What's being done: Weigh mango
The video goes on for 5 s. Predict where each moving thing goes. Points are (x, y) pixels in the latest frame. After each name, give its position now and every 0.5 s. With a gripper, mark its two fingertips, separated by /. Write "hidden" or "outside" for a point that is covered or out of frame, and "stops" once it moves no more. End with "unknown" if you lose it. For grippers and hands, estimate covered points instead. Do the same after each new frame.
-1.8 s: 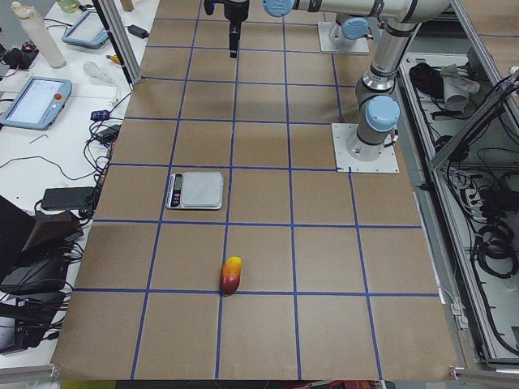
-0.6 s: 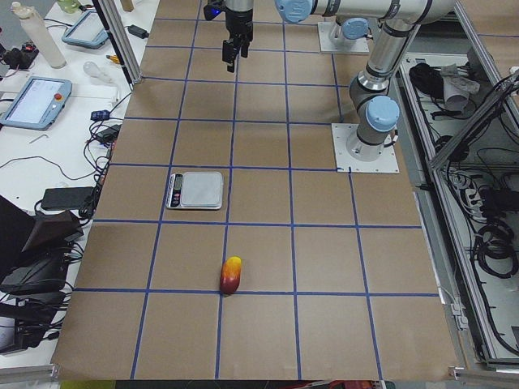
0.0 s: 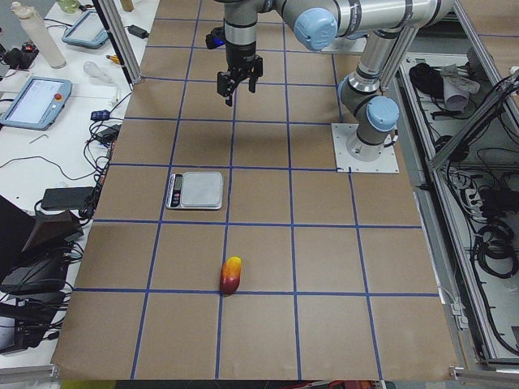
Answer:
red and yellow mango: (230, 276) (230, 276) (230, 276) (230, 276) (230, 276) (230, 276) (230, 276) (230, 276) (230, 275) (229, 274) (209, 246)
black two-finger gripper: (230, 105)/(252, 92) (225, 155)/(250, 143) (220, 205)/(249, 194) (215, 255)/(247, 246) (214, 269)/(244, 262) (213, 276)/(242, 273) (215, 276)/(242, 274) (218, 276)/(241, 276) (220, 276)/(241, 277) (218, 275)/(239, 276) (199, 247)/(220, 248)

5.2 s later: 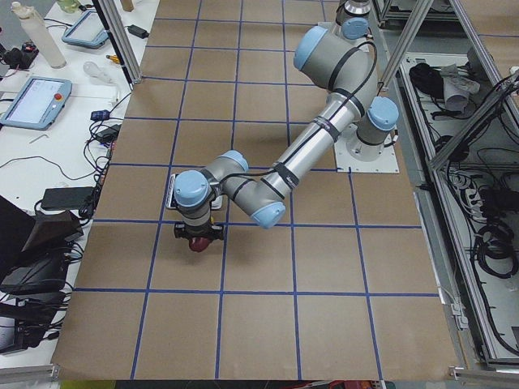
red and yellow mango: (200, 233) (198, 214) (196, 195) (195, 185) stops
black two-finger gripper: (190, 233)/(211, 235) (188, 215)/(208, 216) (186, 196)/(206, 197) (185, 187)/(205, 187) (185, 186)/(208, 186) (199, 167)/(224, 163) (212, 148)/(240, 140) (226, 129)/(254, 117) (239, 110)/(260, 94) (246, 92)/(261, 73) (247, 74)/(255, 56)

